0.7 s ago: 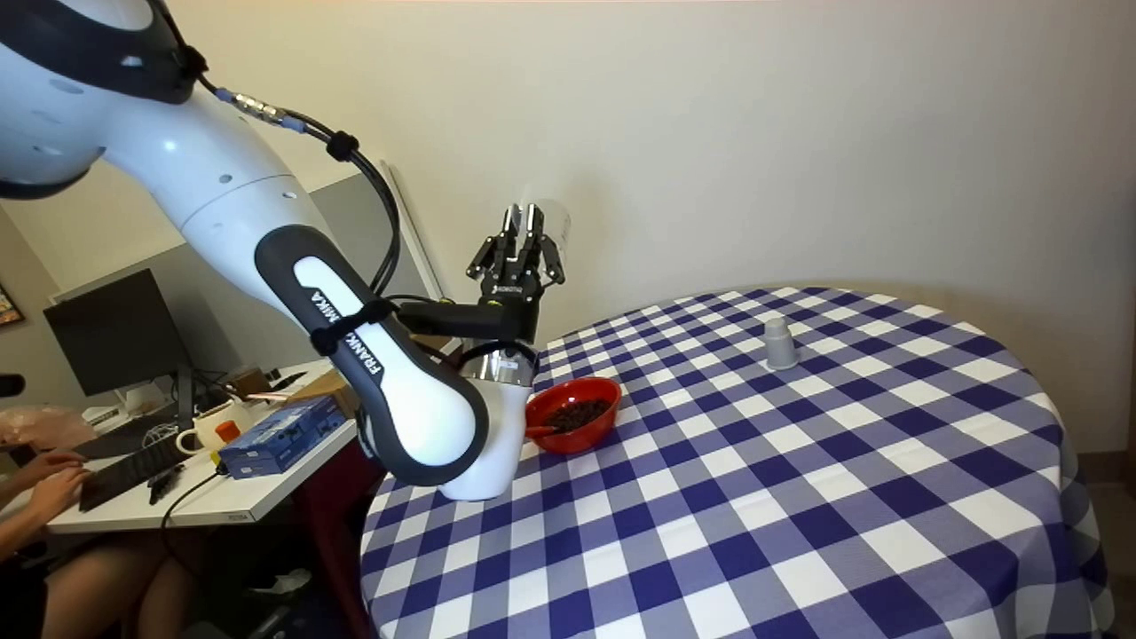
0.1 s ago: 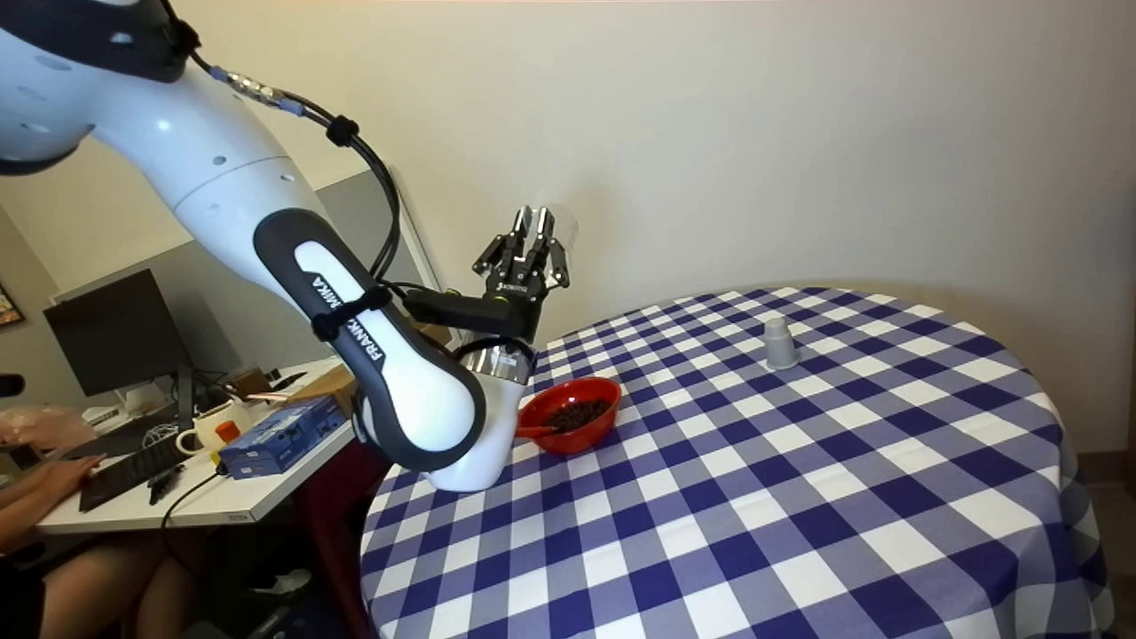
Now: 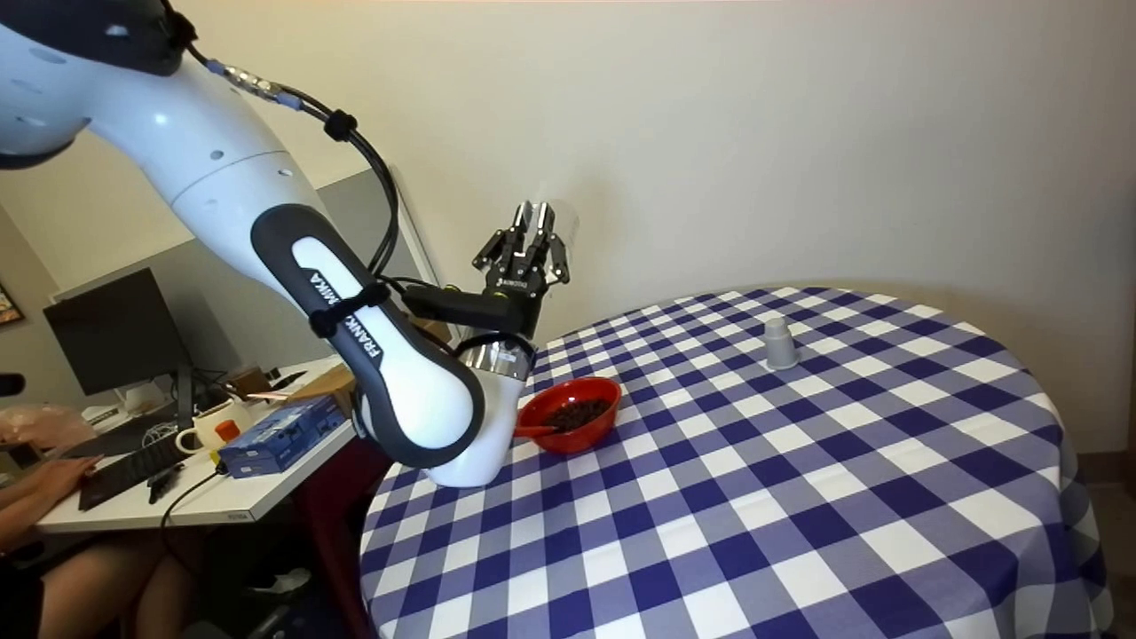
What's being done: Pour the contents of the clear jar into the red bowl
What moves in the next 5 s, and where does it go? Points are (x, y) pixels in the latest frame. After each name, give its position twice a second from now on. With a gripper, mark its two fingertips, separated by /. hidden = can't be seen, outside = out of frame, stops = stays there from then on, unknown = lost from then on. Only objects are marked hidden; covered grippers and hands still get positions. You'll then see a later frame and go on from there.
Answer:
clear plastic measuring jug: (548, 233) (543, 239) (566, 270) (590, 296) (639, 255) (689, 250) (731, 279) (755, 345) (761, 381) (755, 382) (748, 381)
gripper: (525, 207)/(543, 208) (519, 213)/(537, 213) (553, 236)/(569, 240) (590, 267)/(603, 275) (642, 224)/(653, 237) (706, 199)/(712, 215) (747, 249)/(746, 268) (790, 329)/(784, 348) (789, 367)/(778, 384) (786, 372)/(772, 386) (783, 375)/(768, 388)

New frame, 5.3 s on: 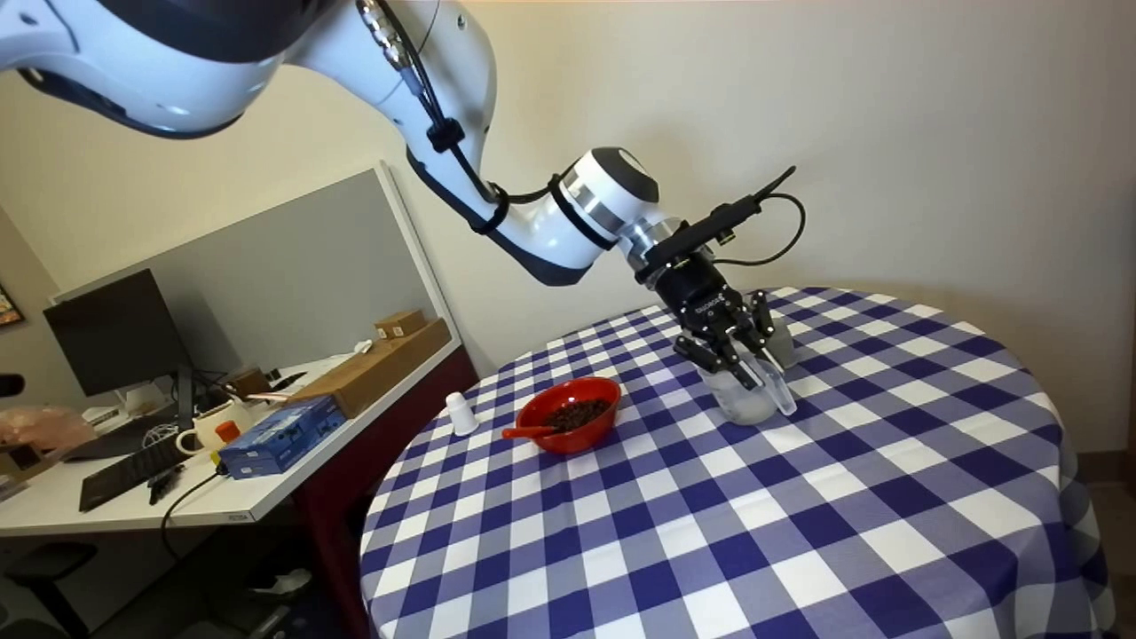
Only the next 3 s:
gripper: (781, 379)/(764, 391) (794, 370)/(758, 393) (801, 299)/(756, 347) (763, 201)/(733, 267) (745, 164)/(714, 238) (713, 162)/(674, 229) (685, 190)/(633, 242)

